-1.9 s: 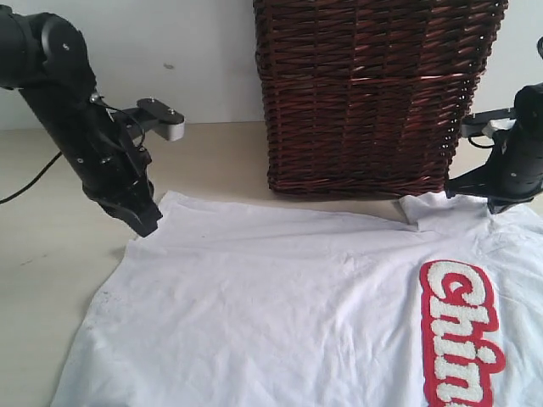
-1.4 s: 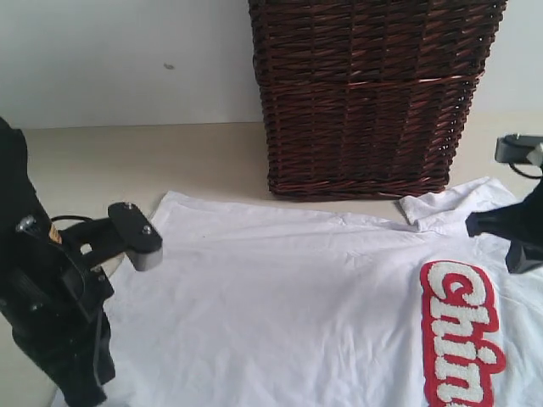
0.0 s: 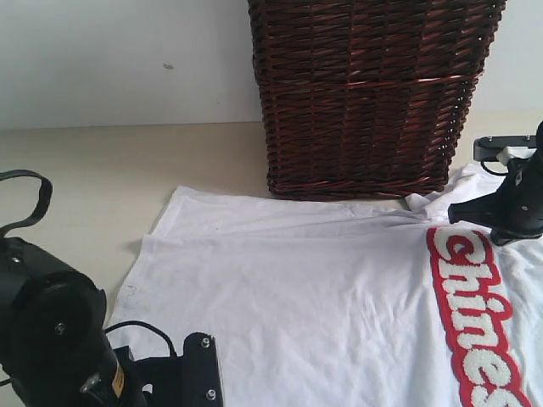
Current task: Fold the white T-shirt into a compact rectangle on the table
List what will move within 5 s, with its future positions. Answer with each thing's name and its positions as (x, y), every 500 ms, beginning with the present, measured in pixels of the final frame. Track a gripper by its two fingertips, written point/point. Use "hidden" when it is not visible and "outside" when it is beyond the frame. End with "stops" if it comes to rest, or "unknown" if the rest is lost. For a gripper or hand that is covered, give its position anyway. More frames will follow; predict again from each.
white T-shirt with red lettering: (329, 304) (327, 304) (327, 305) (327, 305) (327, 305) (327, 305) (327, 305) (327, 305) (327, 305) (327, 305) (311, 305)
robot's left gripper: outside outside outside (132, 282)/(161, 344) (164, 259)/(142, 327) (167, 239)/(138, 326) (149, 265)/(93, 347) (150, 285)/(99, 370) (146, 283)/(107, 360) (151, 294)/(113, 369) (105, 293)/(72, 367)
robot's right gripper: (494, 246)/(495, 246) (494, 248)/(494, 248) (499, 251)/(500, 251) (507, 210)/(507, 210) (469, 190)/(469, 190) (467, 189)/(468, 189) stops

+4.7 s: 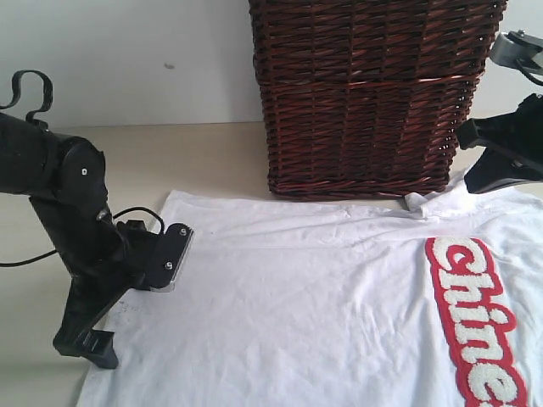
white T-shirt with red lettering: (327, 305) (300, 305) stops
robot's left gripper: (145, 292)/(108, 368) (94, 293)/(56, 365) (93, 294)/(54, 366) (94, 294)/(56, 366) (95, 295)/(59, 367) stops
robot's right gripper: (466, 187)/(467, 187) (454, 191)/(468, 190) (487, 301)/(506, 245) outside outside outside outside outside outside outside outside

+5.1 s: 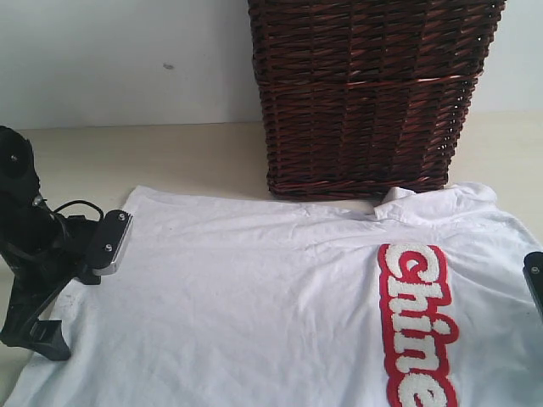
white T-shirt with red lettering: (300, 306) (300, 309) (300, 308) (299, 308) (297, 308) (291, 311) (284, 299) (282, 228) (276, 220) (274, 293) (299, 274)
robot's left gripper: (97, 295)/(63, 367) (97, 295)/(63, 367) (97, 295)/(63, 367) (97, 295)/(63, 367) (98, 296)/(69, 367) (75, 328)/(72, 334) (19, 273)/(17, 279) outside outside outside outside
robot's right gripper: outside outside outside outside outside outside outside outside outside outside (519, 181)/(529, 173)

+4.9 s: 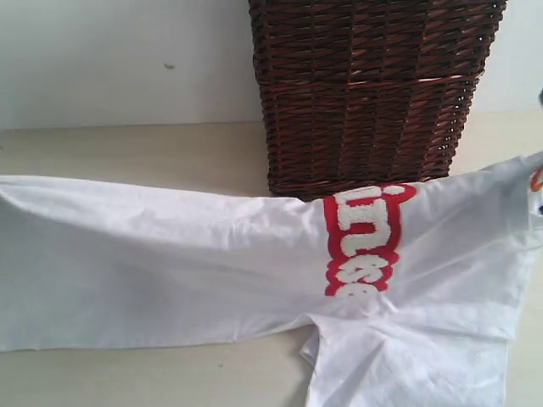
white T-shirt with red lettering: (297, 275) (305, 270) (305, 270) (305, 278) (310, 292) (315, 298) (316, 298) (316, 298) (316, 298) (316, 298) (307, 295)
robot's left gripper: outside outside (30, 244)/(31, 244) (53, 251)/(53, 251) (41, 292)/(41, 292) (2, 226)/(29, 275) (78, 211)/(86, 265) (109, 225)/(109, 226) (98, 181)/(109, 204) (89, 216)/(89, 275) (95, 252)/(95, 254)
robot's right gripper: outside (508, 126)/(538, 117) (422, 249)/(422, 249) (405, 330)/(405, 330) outside (496, 380)/(496, 380) (438, 303)/(439, 303) (436, 315)/(436, 315) stops

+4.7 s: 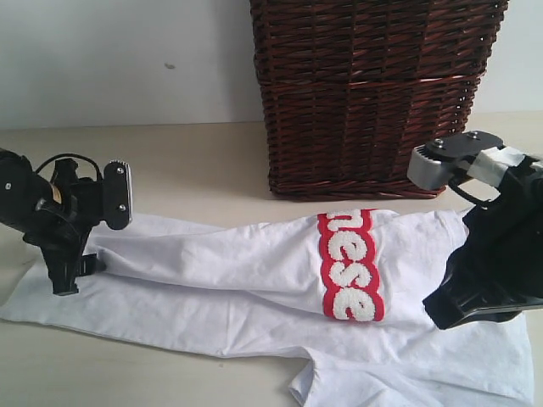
white T-shirt with red lettering: (316, 298) (301, 292) (287, 285) (288, 284) (292, 285) (292, 285) (295, 287) (318, 317) stops
robot's left gripper: (101, 215)/(102, 269) (81, 271)/(81, 273) (59, 205)/(60, 207) (84, 151)/(95, 176) (45, 111)/(90, 166) (35, 193)/(82, 236) (42, 244)/(48, 251) (62, 314)/(57, 374) (98, 253)/(76, 312) (110, 272)/(101, 297) (93, 288)/(90, 294)
robot's right gripper: (433, 318)/(434, 318) (433, 318)/(434, 318) (372, 384)/(372, 383) outside (382, 398)/(382, 397) (330, 320)/(330, 320) (351, 357)/(351, 357) outside (423, 354)/(424, 354) stops

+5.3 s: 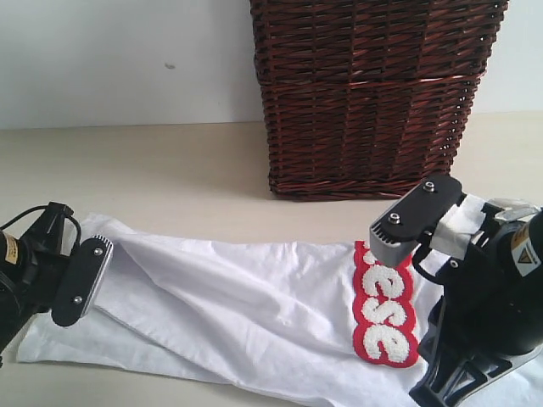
white T-shirt with red lettering: (313, 317) (313, 317) (313, 317) (314, 317) (308, 319) (299, 321) (290, 324) (287, 326) (284, 328) (280, 330) (279, 330)
robot's left gripper: (70, 295)/(69, 296) (90, 273)/(79, 303) (98, 272)/(84, 307) (98, 290)/(94, 300) (87, 293)/(86, 295) (62, 285)/(61, 287) (58, 279)/(56, 284) (77, 289)/(69, 309) (59, 320)/(58, 322) (13, 319)/(12, 321) outside
robot's right gripper: (426, 358)/(427, 357) (428, 360)/(429, 360) (428, 360)/(429, 360) (428, 360)/(429, 360) (428, 360)/(429, 360) (429, 361)/(429, 360) (429, 361)/(429, 361) (429, 361)/(429, 361) (431, 363)/(431, 363) (433, 366)/(433, 366) (434, 367)/(434, 367)

